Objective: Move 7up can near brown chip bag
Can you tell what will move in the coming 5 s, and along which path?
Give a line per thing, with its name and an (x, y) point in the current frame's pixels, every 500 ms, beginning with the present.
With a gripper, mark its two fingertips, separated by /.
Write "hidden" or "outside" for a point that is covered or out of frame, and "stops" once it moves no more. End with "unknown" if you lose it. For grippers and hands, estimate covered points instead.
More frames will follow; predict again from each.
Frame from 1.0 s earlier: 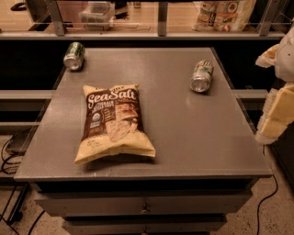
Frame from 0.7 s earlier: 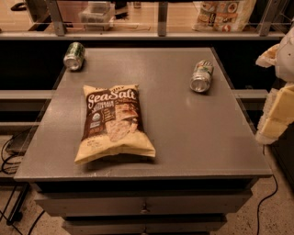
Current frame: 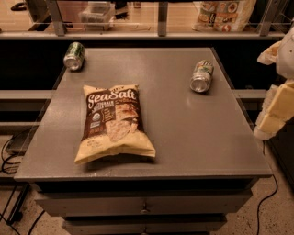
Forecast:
robot gripper with yellow fingers: (260, 135)/(259, 60) (251, 121)/(261, 53) (235, 103)/(255, 45) (223, 99)/(246, 47) (211, 96)/(237, 48) (201, 91)/(230, 51) (192, 85)/(223, 54) (185, 83)/(216, 58) (182, 86)/(211, 62) (181, 87)/(208, 66) (182, 86)/(202, 68)

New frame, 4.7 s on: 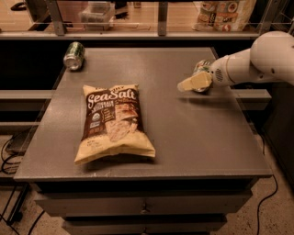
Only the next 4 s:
silver 7up can: (202, 76) (197, 73) (188, 68) (180, 63) (175, 59) (164, 71) (150, 81) (141, 88) (141, 94)
robot gripper with yellow fingers: (181, 87)/(207, 67) (183, 85)/(200, 69) (182, 79)/(192, 65) (178, 72)/(184, 60) (174, 68)/(180, 56) (164, 80)/(169, 67) (151, 91)/(157, 77) (142, 102)/(150, 86) (139, 113)/(149, 94)

